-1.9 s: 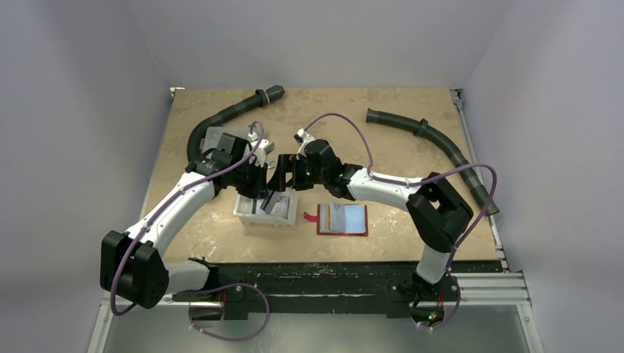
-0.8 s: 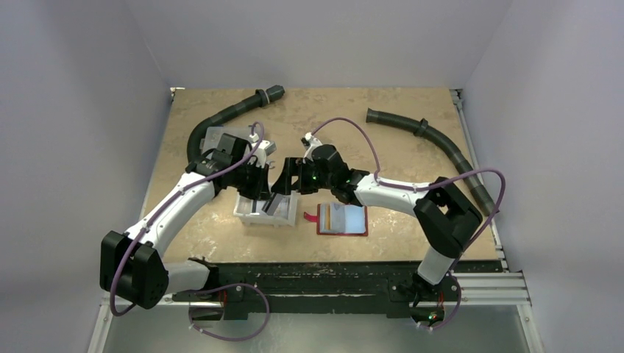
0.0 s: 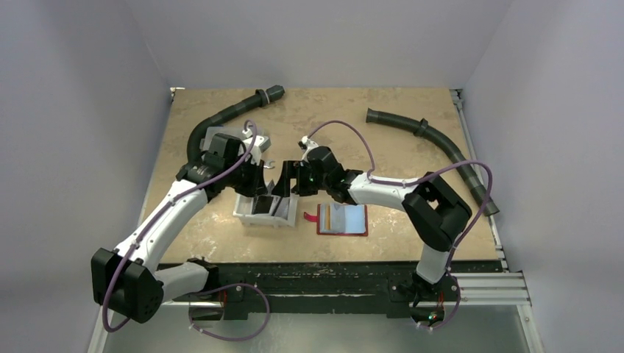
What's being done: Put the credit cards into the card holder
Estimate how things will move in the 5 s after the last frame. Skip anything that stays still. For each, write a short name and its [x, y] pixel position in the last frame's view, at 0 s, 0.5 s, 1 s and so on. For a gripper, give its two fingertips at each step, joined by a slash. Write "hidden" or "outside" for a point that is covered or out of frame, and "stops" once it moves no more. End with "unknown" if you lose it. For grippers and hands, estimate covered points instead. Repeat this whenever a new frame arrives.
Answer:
silver credit card: [267, 192] [270, 187] [286, 170] [312, 161] [335, 176] [358, 191] [366, 214] [355, 224] stops
robot's left gripper: [266, 191]/[268, 192] [264, 190]/[265, 190] [286, 162]/[287, 163] [297, 152]/[297, 152] [308, 162]/[309, 162] [330, 179]/[334, 179] [340, 219]/[341, 220] [335, 217]/[336, 217] stops
robot's right gripper: [273, 192]/[292, 190] [276, 195]/[296, 192] [300, 183]/[308, 183] [307, 173]/[308, 175] [316, 166]/[316, 167] [353, 188]/[353, 188] [365, 219]/[365, 219] [353, 226]/[353, 226] stops

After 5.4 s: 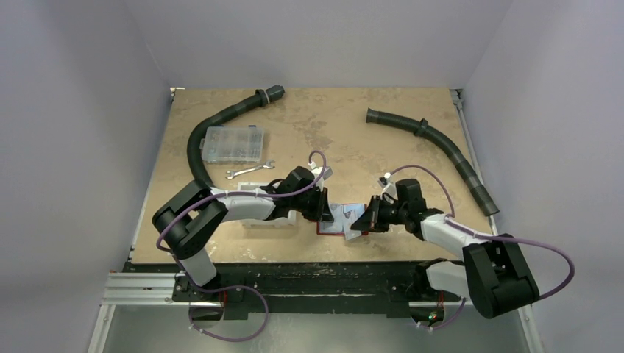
silver credit card: [353, 224] [351, 221] [347, 217] [345, 216] [343, 216] [342, 216] [336, 218] stops
robot's left gripper: [331, 219]/[332, 219] [331, 219]/[332, 220] [330, 220]/[331, 220] [330, 220]/[331, 220] [330, 220]/[332, 221] [321, 216]/[324, 217] [318, 222]/[319, 223] stops
robot's right gripper: [352, 226]/[352, 226] [350, 223]/[350, 223] [349, 219]/[349, 219] [349, 217]/[349, 217] [347, 218]/[347, 218] [346, 218]/[347, 218] [338, 220]/[341, 221] [337, 216]/[349, 218] [332, 219]/[345, 219] [330, 218]/[343, 217] [360, 198]/[379, 206]

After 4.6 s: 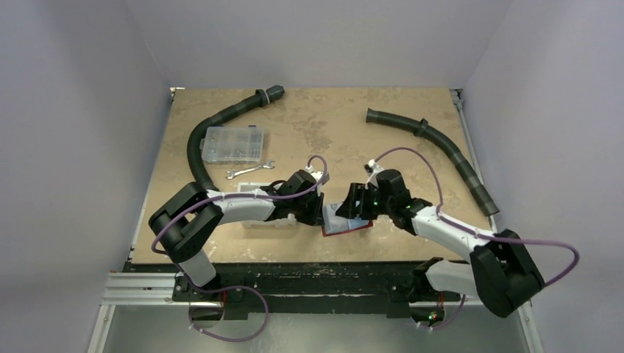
red card holder: [346, 217] [346, 216] [342, 216] [334, 218] [327, 219] [321, 221] [321, 222] [321, 222] [321, 221] [331, 224] [344, 229]
robot's left gripper: [322, 223]/[324, 223] [322, 223]/[324, 224] [322, 223]/[325, 224] [317, 219]/[325, 222] [306, 200]/[313, 202] [303, 198]/[308, 199] [324, 214]/[326, 214] [317, 214]/[319, 215] [318, 215]/[320, 216] [327, 216]/[330, 216] [342, 231]/[347, 232]
robot's right gripper: [337, 212]/[351, 212] [355, 201]/[373, 209] [347, 208]/[360, 213] [333, 209]/[342, 211] [324, 218]/[332, 219] [314, 227]/[318, 228] [325, 221]/[329, 223] [333, 221]/[344, 221] [327, 240]/[333, 240] [341, 203]/[347, 205] [357, 190]/[375, 194]

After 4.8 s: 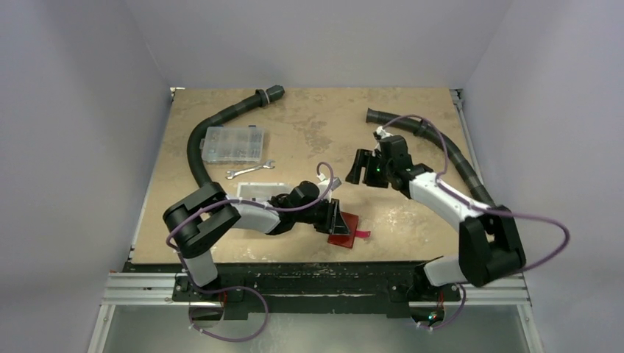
robot's left gripper: [346, 231]/[350, 232] [349, 225]/[351, 226] [354, 229]/[354, 229] [353, 229]/[354, 229] [348, 219]/[350, 220] [351, 223]/[352, 223] [351, 223]/[352, 223] [351, 223]/[352, 223] [342, 218]/[346, 219] [338, 229]/[339, 229] [339, 229]/[340, 230]
robot's right gripper: [347, 179]/[365, 181] [368, 220]/[378, 224] [369, 232]/[373, 233] [368, 232]/[368, 232] [367, 231]/[367, 231] [363, 228]/[363, 228] [357, 230]/[357, 230] [353, 230]/[353, 230] [351, 227]/[351, 227] stops

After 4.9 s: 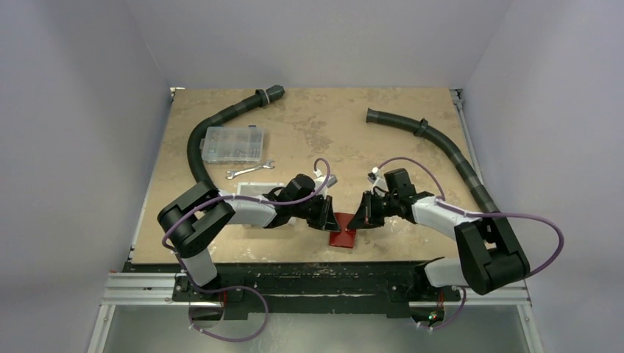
robot's left gripper: [339, 229]/[340, 230] [341, 229]/[342, 229] [342, 228]/[343, 229] [333, 229]/[334, 230] [337, 229]/[338, 229] [332, 230]/[332, 230] [326, 241]/[327, 242] [325, 236]/[326, 236] [329, 228]/[330, 228] [331, 226]/[332, 226] [332, 224]/[333, 224]
robot's right gripper: [347, 227]/[347, 227] [347, 226]/[347, 226] [346, 227]/[346, 227] [342, 227]/[342, 227] [341, 228]/[341, 228] [340, 229]/[340, 229] [330, 224]/[330, 224] [334, 221]/[334, 221] [337, 217]/[337, 217] [341, 216]/[341, 216] [343, 218]/[343, 218]

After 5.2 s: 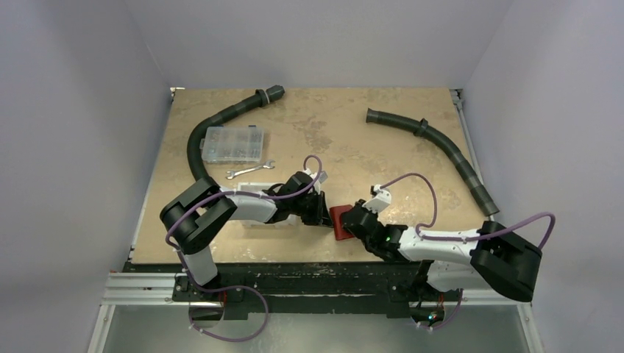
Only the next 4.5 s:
robot's left gripper: [332, 224]/[333, 224] [330, 223]/[331, 223] [333, 216]/[334, 216] [340, 210]/[341, 210] [346, 214]/[347, 214] stops
robot's right gripper: [343, 219]/[343, 219] [337, 220]/[337, 220] [336, 216]/[345, 219] [355, 218]/[368, 220] [359, 219]/[366, 219] [365, 217]/[367, 217] stops

